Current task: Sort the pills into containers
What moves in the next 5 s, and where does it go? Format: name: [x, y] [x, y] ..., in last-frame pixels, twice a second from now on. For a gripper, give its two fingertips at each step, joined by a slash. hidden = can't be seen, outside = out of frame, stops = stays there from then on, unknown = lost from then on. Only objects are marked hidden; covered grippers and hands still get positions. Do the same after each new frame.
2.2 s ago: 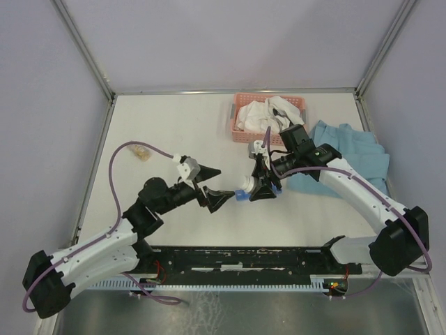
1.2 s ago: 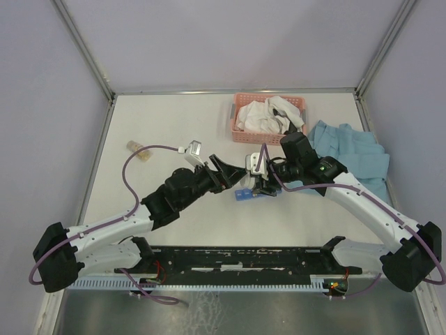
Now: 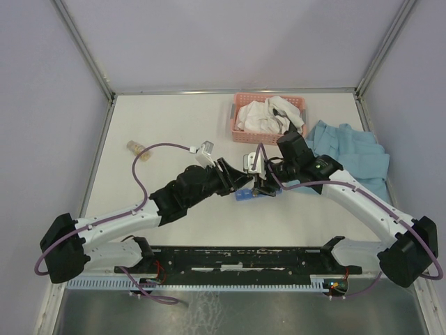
white-capped pill bottle: [252, 181] [256, 183] [256, 183] [255, 182] [253, 182] [245, 180] [210, 168] [192, 158] [173, 149] [166, 145] [165, 145]
robot's left gripper: [245, 180]/[252, 177] [246, 178]/[253, 181] [234, 172]/[250, 176] [243, 175]/[253, 176] [244, 176]/[252, 177] [237, 174]/[245, 175] [188, 162]/[197, 160] [163, 149]/[172, 145] [159, 141]/[168, 137] [155, 141]/[163, 137] [152, 142]/[166, 136]
robot's right gripper: [252, 192]/[251, 177] [251, 195]/[250, 183] [251, 194]/[249, 181] [250, 195]/[249, 182] [250, 194]/[249, 180] [250, 198]/[249, 175] [253, 193]/[253, 170] stops

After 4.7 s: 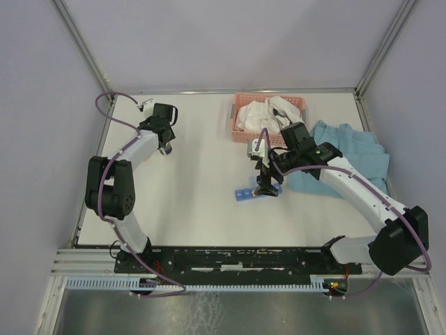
robot's left gripper: [154, 142]/[164, 137] [151, 142]/[165, 135] [163, 149]/[178, 143] [178, 156]/[192, 159] [212, 171]/[224, 188] [227, 191]/[234, 213] [236, 184]/[244, 204] [239, 186]/[246, 203] [241, 188]/[246, 202] [243, 191]/[246, 200] [244, 191]/[246, 201]
robot's right gripper: [255, 192]/[255, 169] [255, 192]/[256, 168] [256, 189]/[258, 166] [254, 185]/[257, 160] [253, 188]/[253, 165] [262, 180]/[266, 159] [263, 179]/[267, 161] [263, 181]/[267, 166] [263, 183]/[268, 169] [263, 174]/[264, 173] [259, 177]/[259, 176]

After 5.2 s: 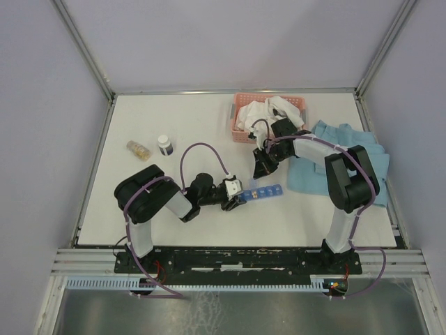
robot's left gripper: [243, 192]/[246, 201] [243, 192]/[246, 202] [243, 192]/[246, 202] [243, 192]/[246, 202] [243, 192]/[246, 201] [243, 191]/[246, 201] [243, 191]/[246, 201] [240, 187]/[246, 202] [237, 174]/[248, 191] [214, 165]/[229, 174] [190, 145]/[209, 154]
robot's right gripper: [254, 177]/[255, 177] [255, 180]/[255, 180] [256, 190]/[256, 190] [255, 193]/[255, 193] [255, 191]/[255, 191] [255, 190]/[255, 190] [254, 196]/[254, 196] [259, 182]/[259, 182] [266, 173]/[266, 173] [287, 161]/[298, 144] [307, 129]/[329, 118]

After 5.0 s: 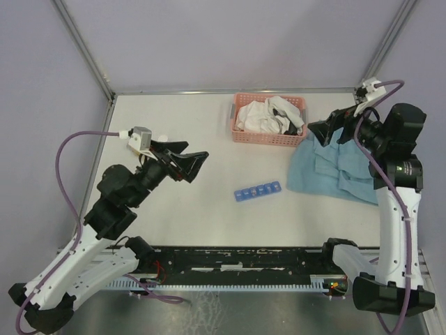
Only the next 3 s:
robot's right gripper: [309, 124]/[332, 113] [320, 104]/[345, 98] [312, 116]/[335, 106] stops

